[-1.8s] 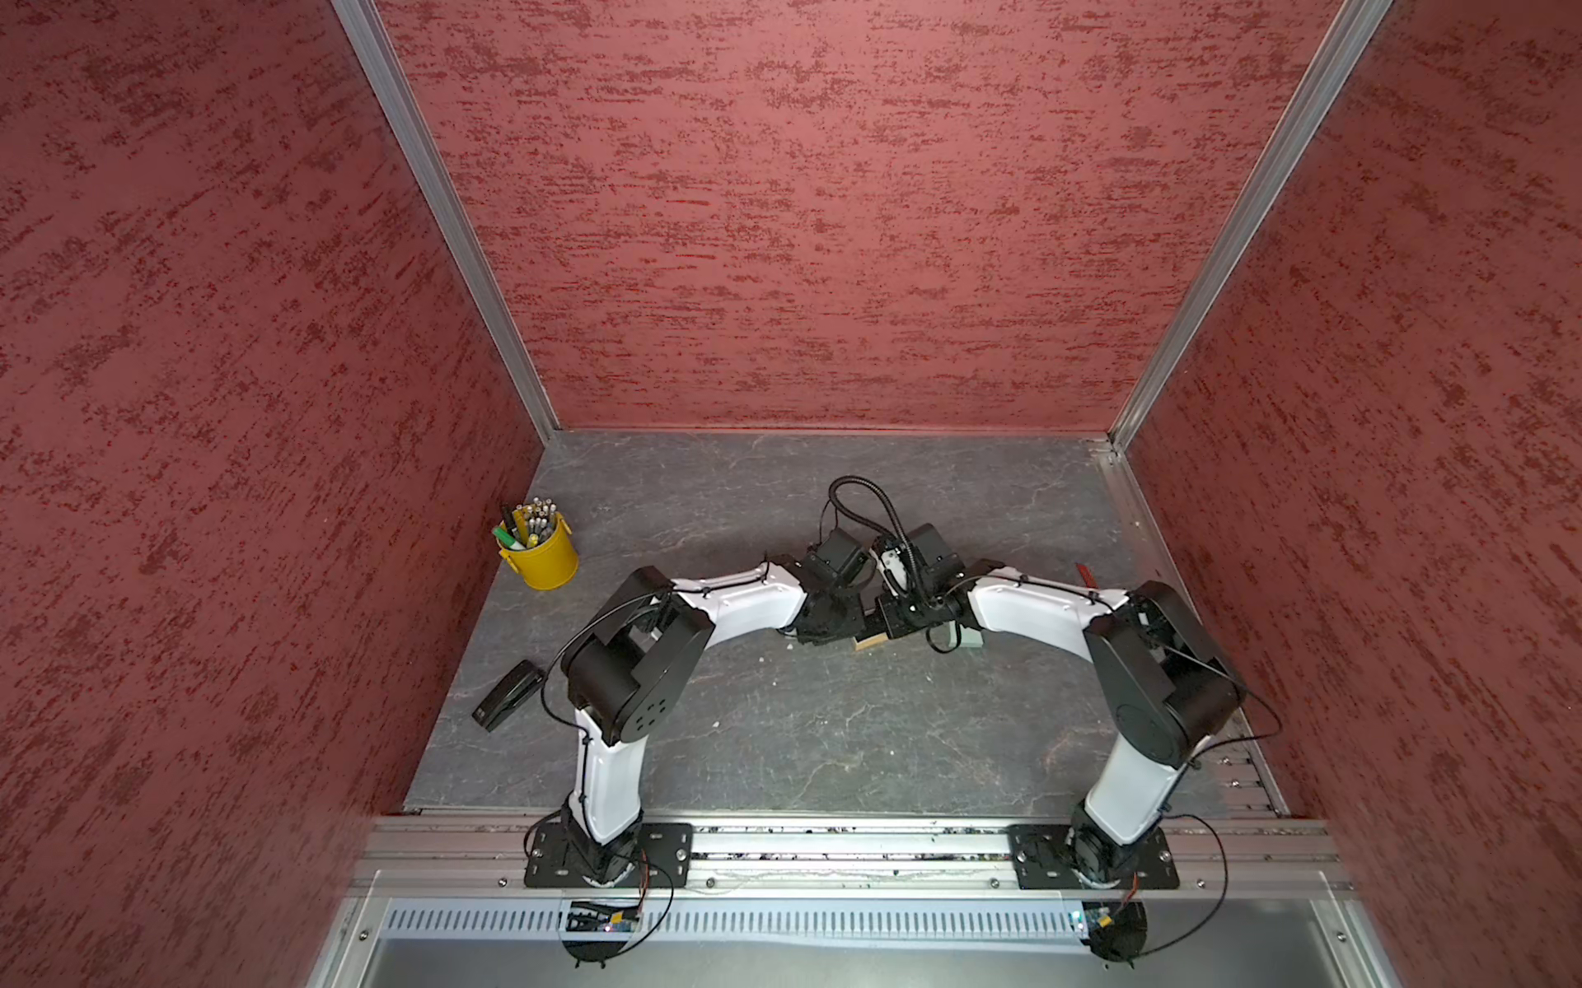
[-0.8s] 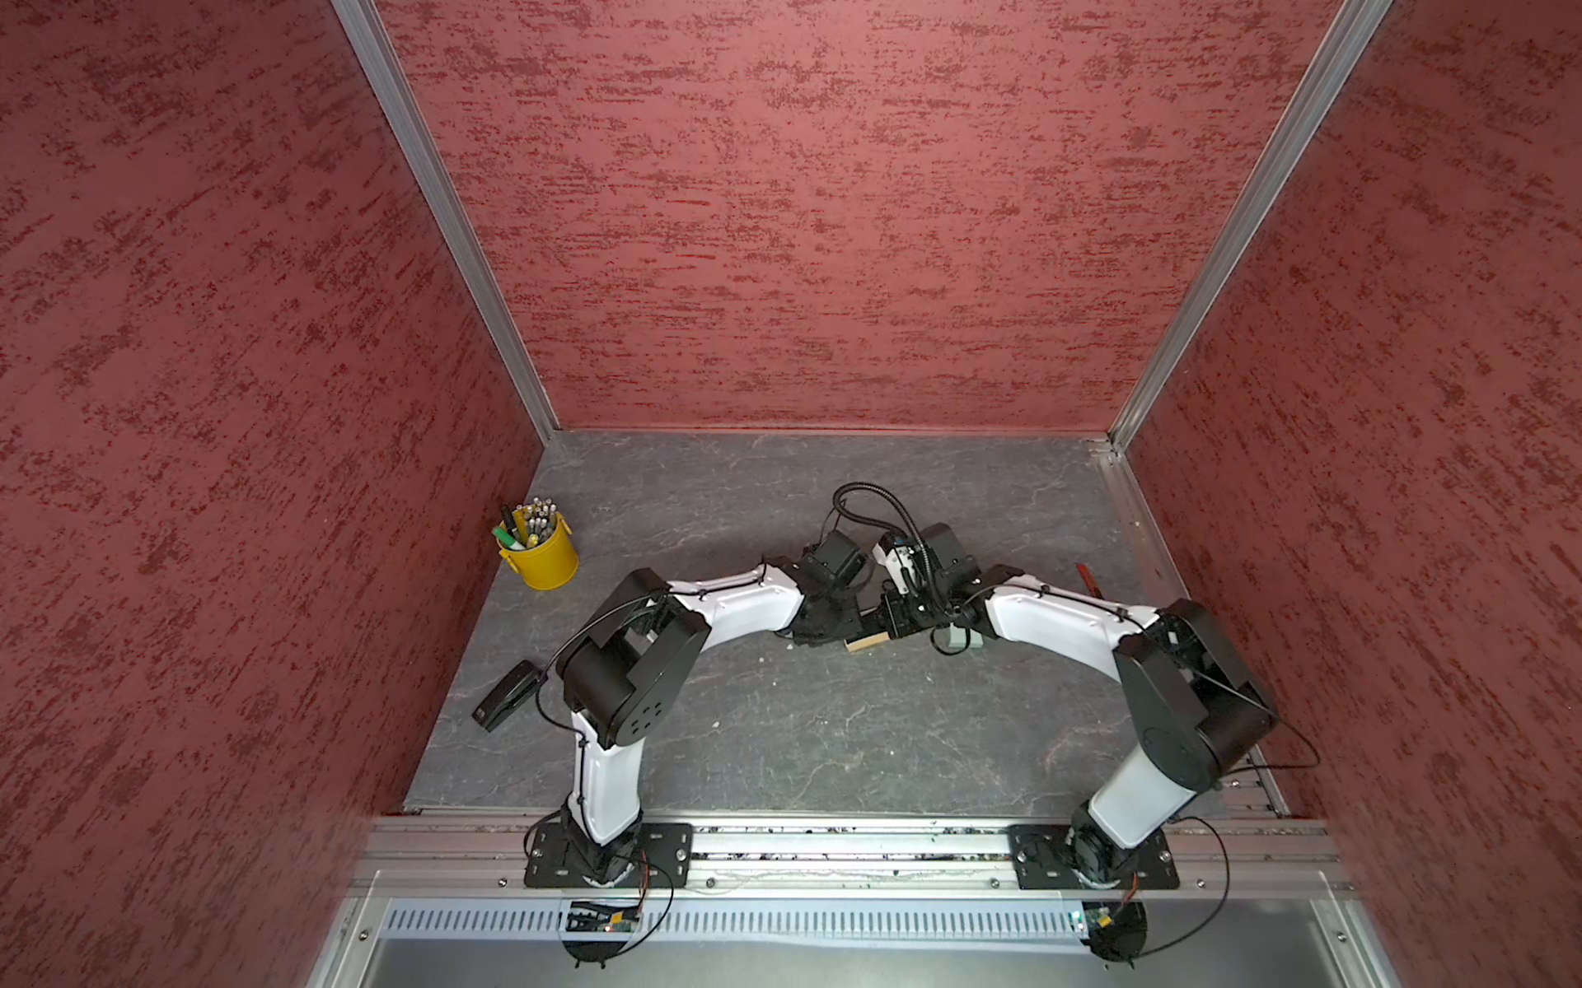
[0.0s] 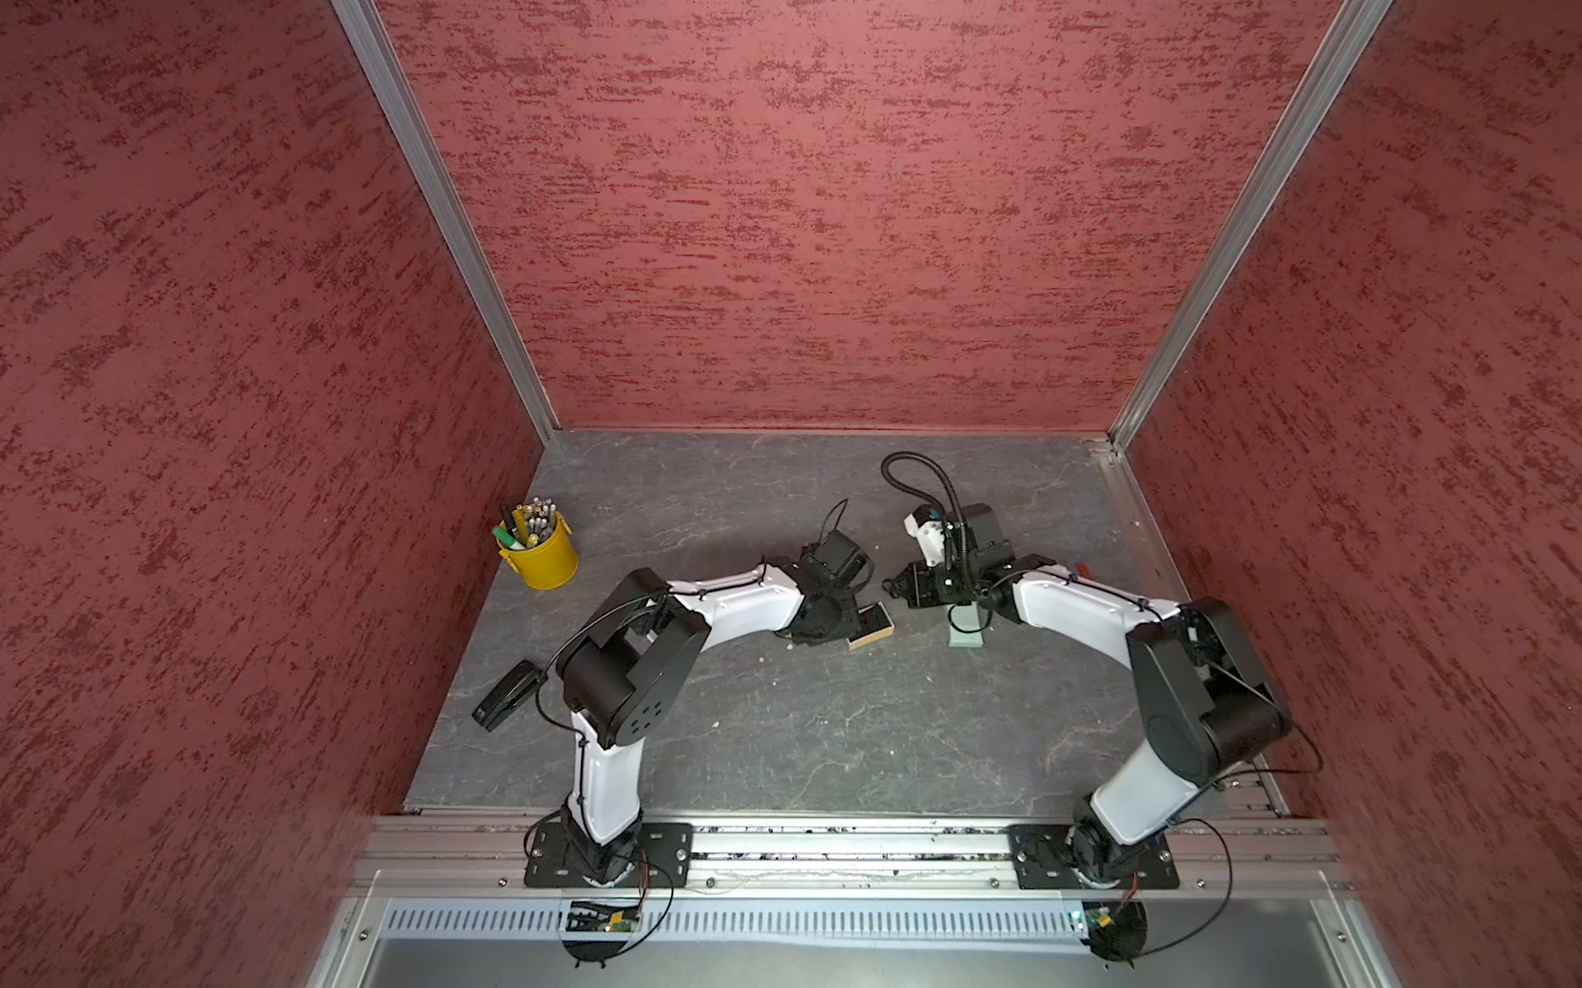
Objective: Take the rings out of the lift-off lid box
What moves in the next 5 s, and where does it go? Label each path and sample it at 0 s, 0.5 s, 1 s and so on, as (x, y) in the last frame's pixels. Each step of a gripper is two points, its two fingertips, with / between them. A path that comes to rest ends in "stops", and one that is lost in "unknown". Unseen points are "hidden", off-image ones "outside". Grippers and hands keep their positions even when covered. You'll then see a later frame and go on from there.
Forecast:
robot's left gripper: (829, 630)/(846, 626) (828, 631)/(845, 627) (828, 633)/(845, 629) (828, 634)/(845, 630) (827, 634)/(845, 630) (828, 634)/(846, 630) (828, 631)/(855, 623) (819, 603)/(839, 598) (843, 628)/(860, 624) (860, 650)/(879, 646) (846, 647)/(874, 638)
robot's right gripper: (893, 586)/(895, 586) (900, 580)/(901, 581) (904, 577)/(913, 579) (897, 554)/(901, 554) (868, 608)/(869, 608) (875, 620)/(876, 620) (871, 609)/(876, 607) (883, 583)/(910, 577) (939, 603)/(984, 602) (943, 617)/(981, 617) (947, 621)/(970, 621)

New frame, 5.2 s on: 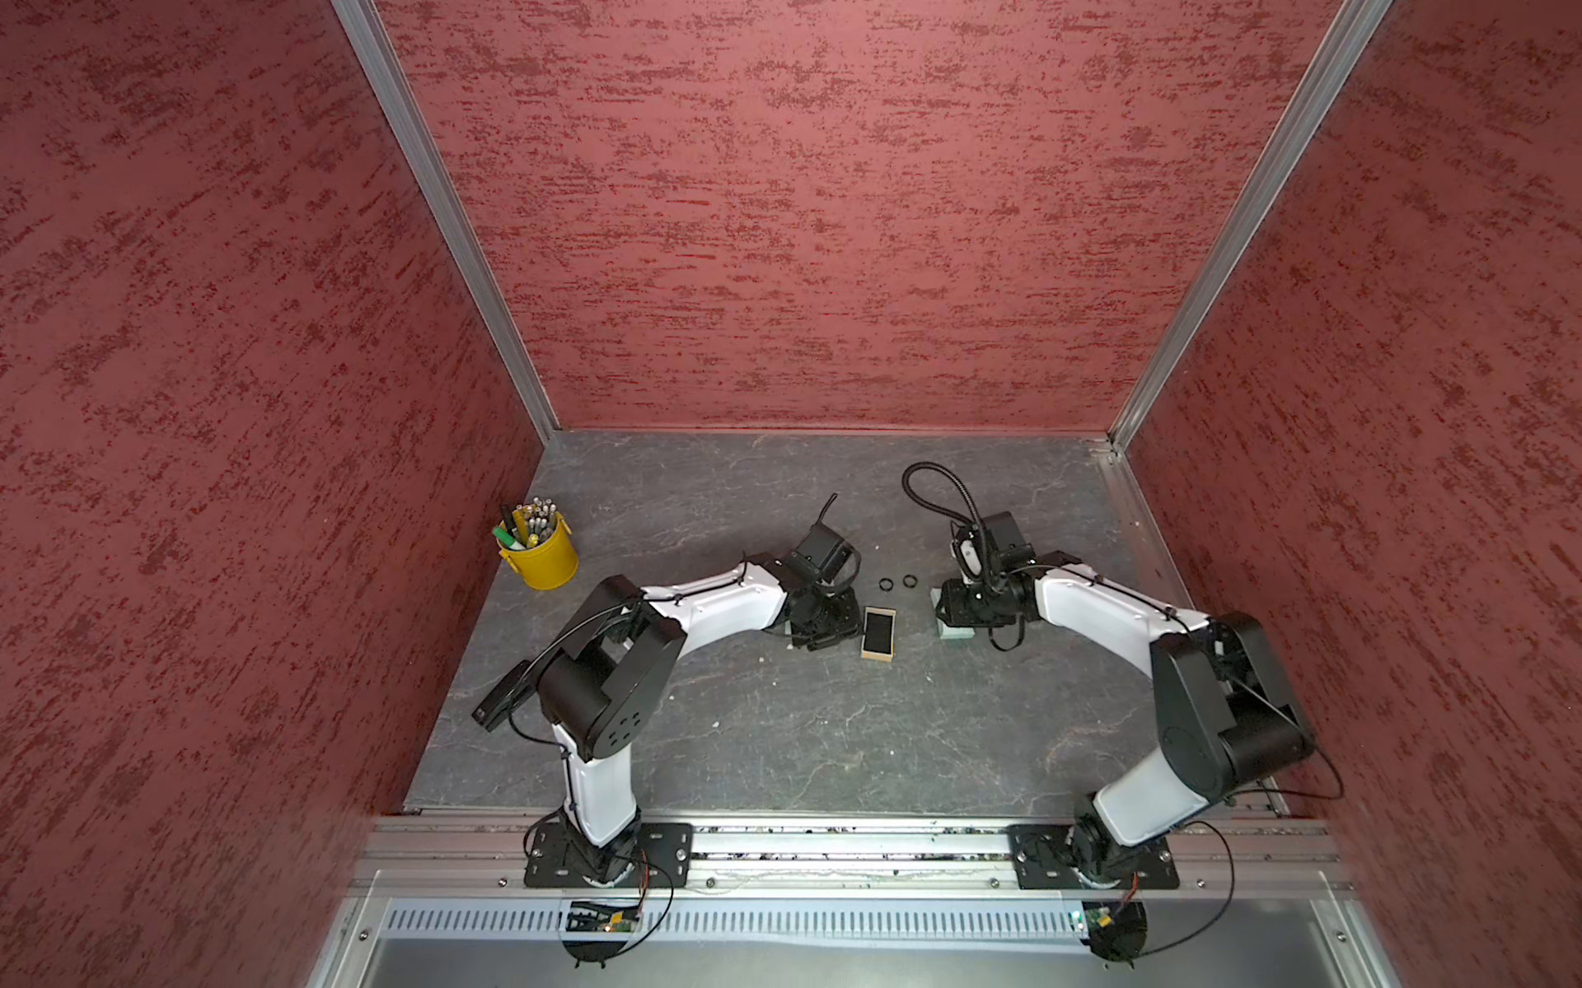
mint green lid: (952, 613) (902, 627) stops
robot's right gripper: (937, 613)/(959, 614) (887, 624)/(908, 625) (881, 627)/(902, 627) stops

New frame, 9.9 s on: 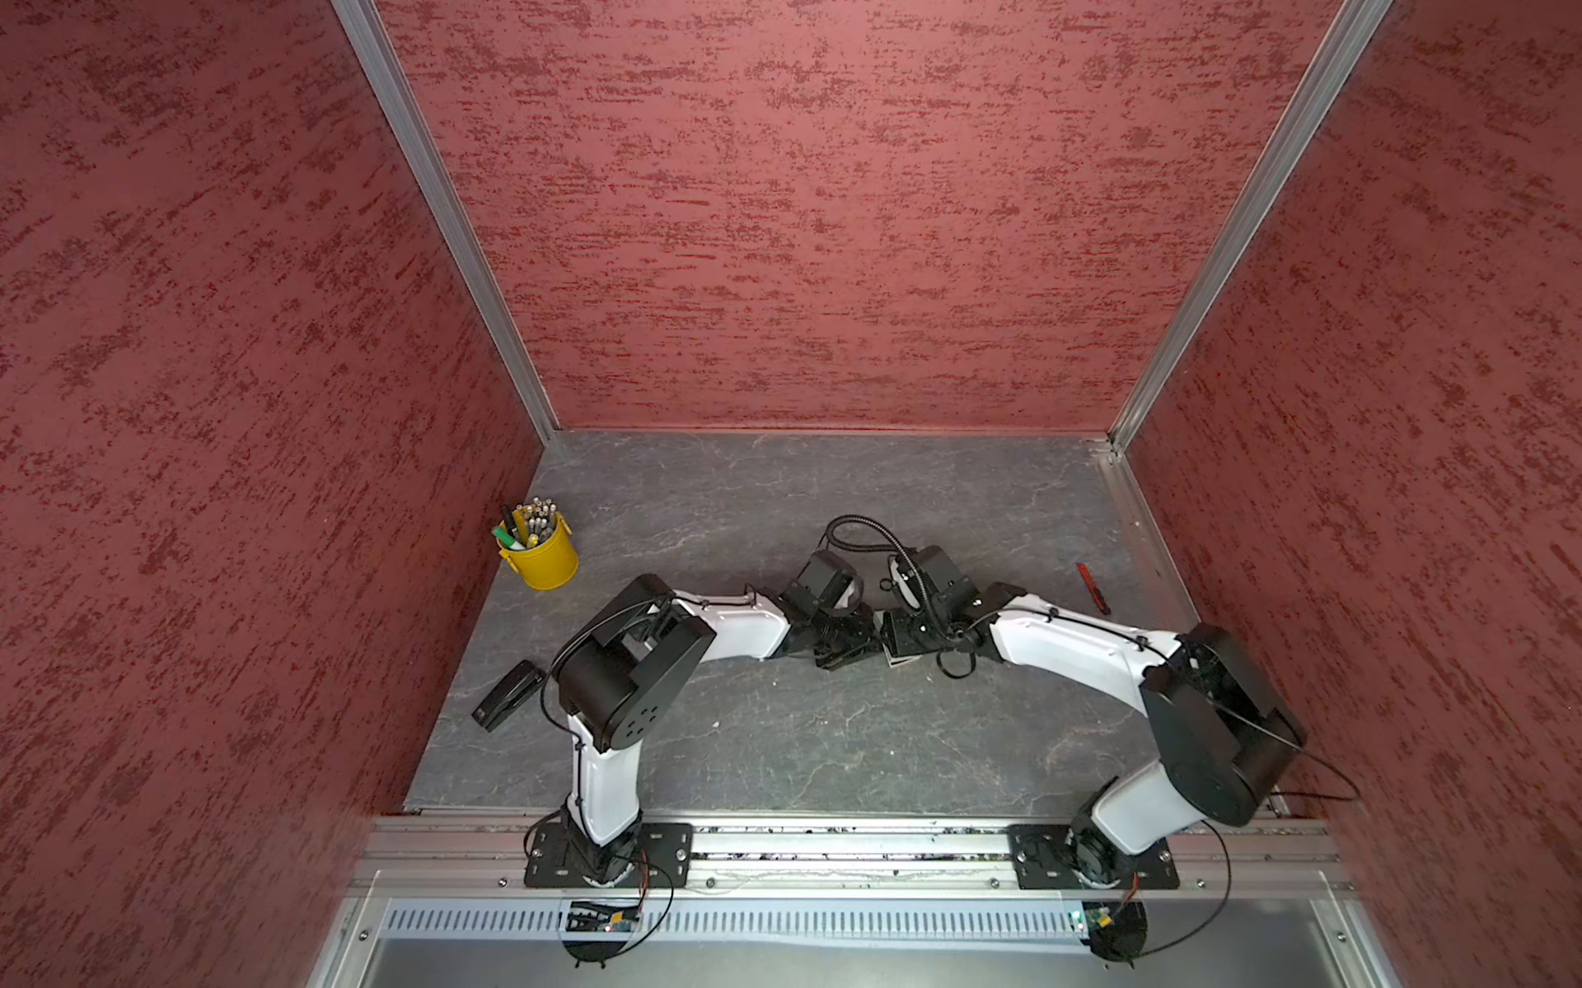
robot's left gripper: (882, 649)/(882, 649) (884, 645)/(884, 645) (884, 641)/(885, 641) (883, 640)/(884, 640) (882, 640)/(884, 639) (881, 640)/(883, 639) (880, 641)/(882, 640) (876, 645)/(879, 644) (876, 647)/(879, 645) (864, 680)/(868, 678) (895, 689)/(895, 689)
robot's right gripper: (881, 638)/(907, 634) (882, 634)/(911, 628) (888, 635)/(917, 629) (882, 629)/(912, 623) (882, 632)/(910, 626) (884, 634)/(909, 628) (880, 635)/(911, 628) (883, 640)/(908, 633) (884, 638)/(910, 632) (880, 642)/(914, 637) (871, 591)/(900, 585)

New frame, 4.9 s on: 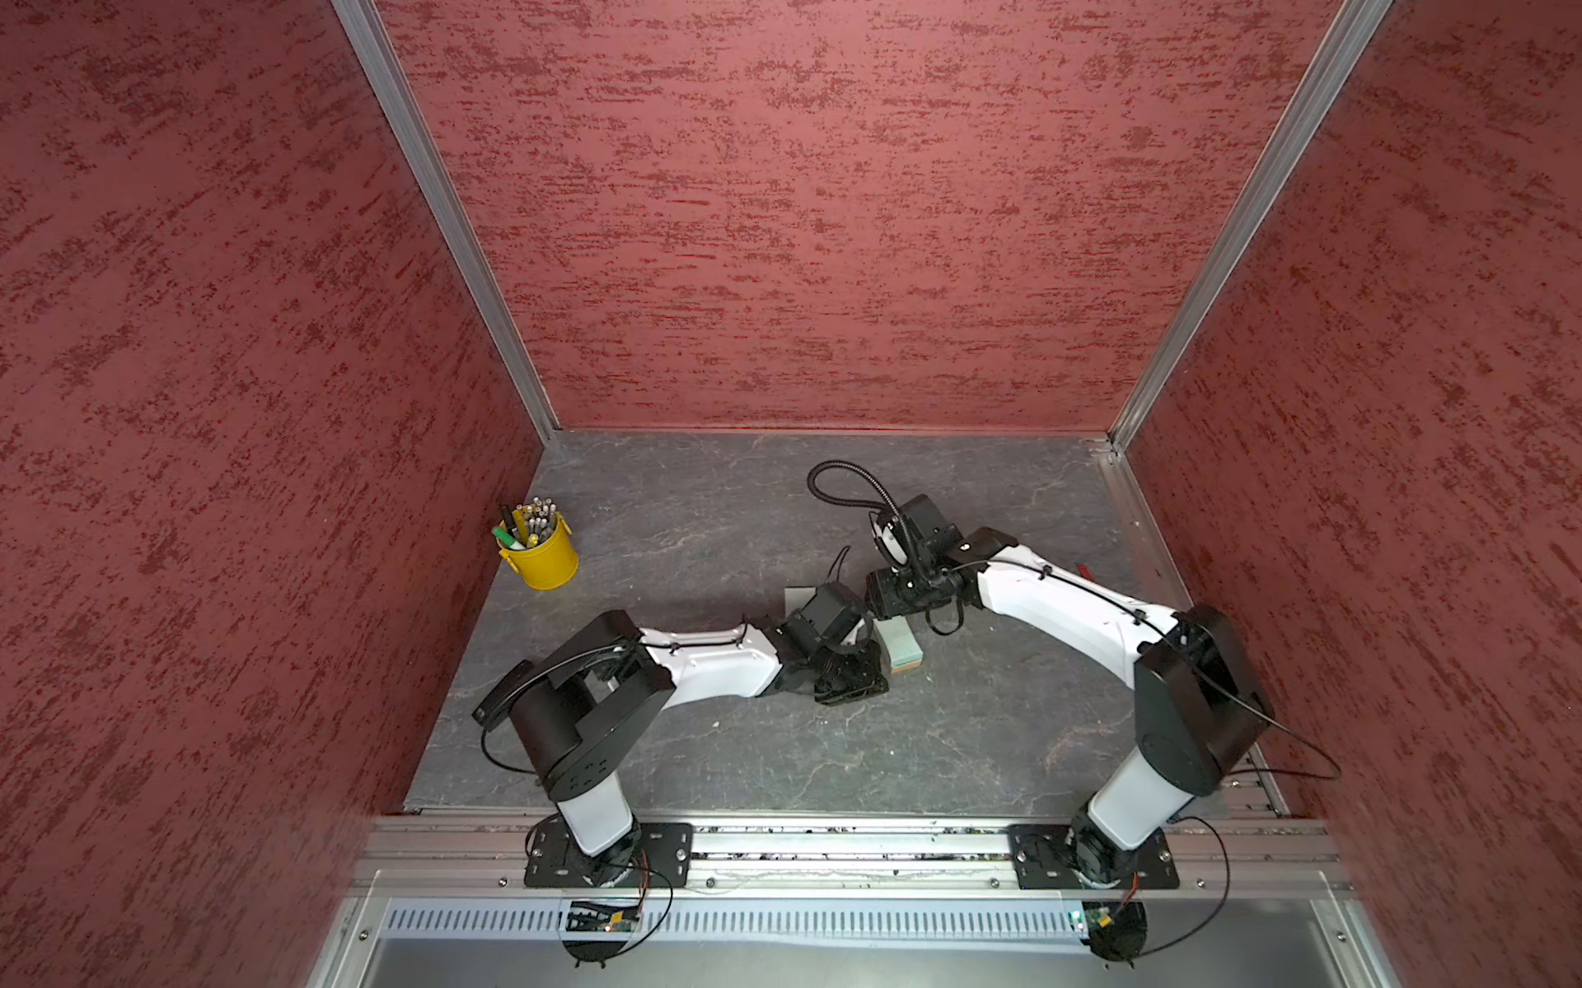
robot's left gripper: (887, 689)/(887, 688) (902, 694)/(903, 694) (895, 689)/(895, 689) (890, 677)/(891, 677) (883, 680)/(884, 680) (869, 671)/(870, 670) (884, 602)/(885, 602) (890, 621)/(892, 621) (898, 632)/(900, 632) (902, 642)/(903, 642) (908, 649)/(910, 649)
robot's right gripper: (870, 603)/(901, 596) (870, 590)/(893, 586) (872, 604)/(893, 601) (880, 613)/(901, 610) (886, 619)/(910, 618) (909, 614)/(932, 615) (923, 683)/(945, 694) (910, 671)/(929, 691) stops

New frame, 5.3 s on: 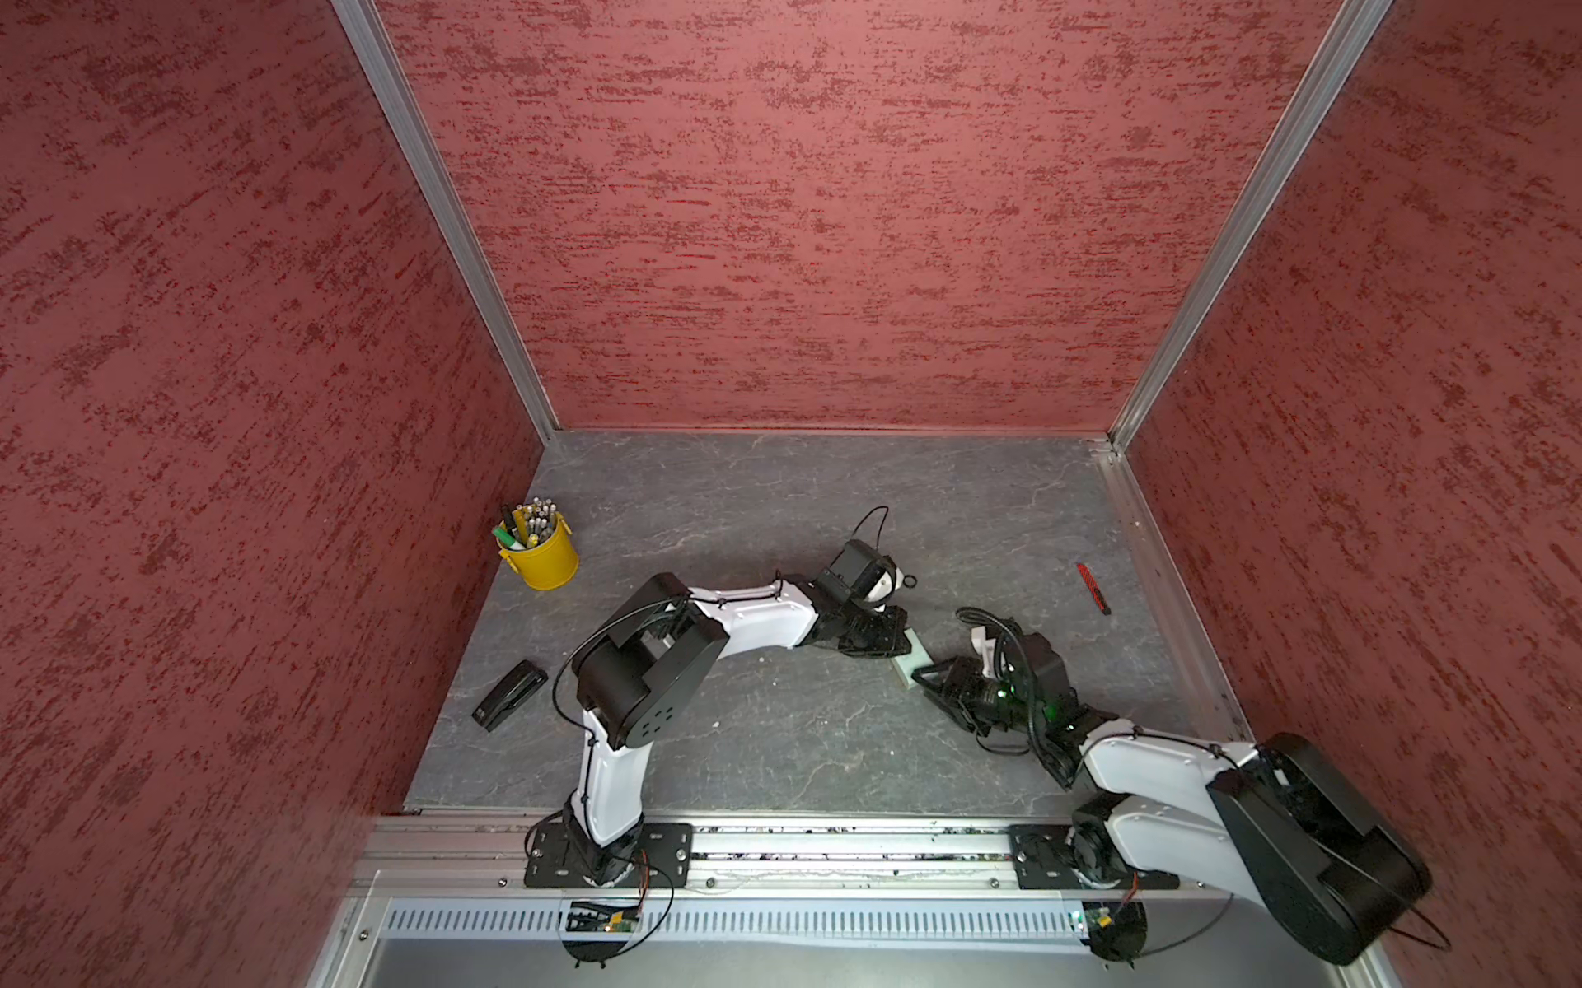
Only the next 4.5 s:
closed mint green box: hidden hidden (801, 613) (801, 613) (801, 613) (801, 613) (803, 614) (824, 573) (851, 519) (853, 531)
robot's left gripper: (909, 651)/(910, 651) (910, 654)/(912, 654) (891, 634)/(901, 634) (819, 569)/(845, 562) (706, 602)/(739, 584) (706, 609)/(736, 589) (703, 618)/(733, 597) (727, 610)/(751, 590) (812, 573)/(824, 559) (834, 546)/(840, 533)
robot's right gripper: (913, 675)/(924, 691) (917, 658)/(926, 665) (909, 655)/(921, 663) (872, 546)/(895, 554) (786, 561)/(824, 561) (782, 596)/(821, 590) (786, 602)/(814, 595) (783, 571)/(811, 563) (841, 505)/(858, 508) (841, 515)/(850, 522)

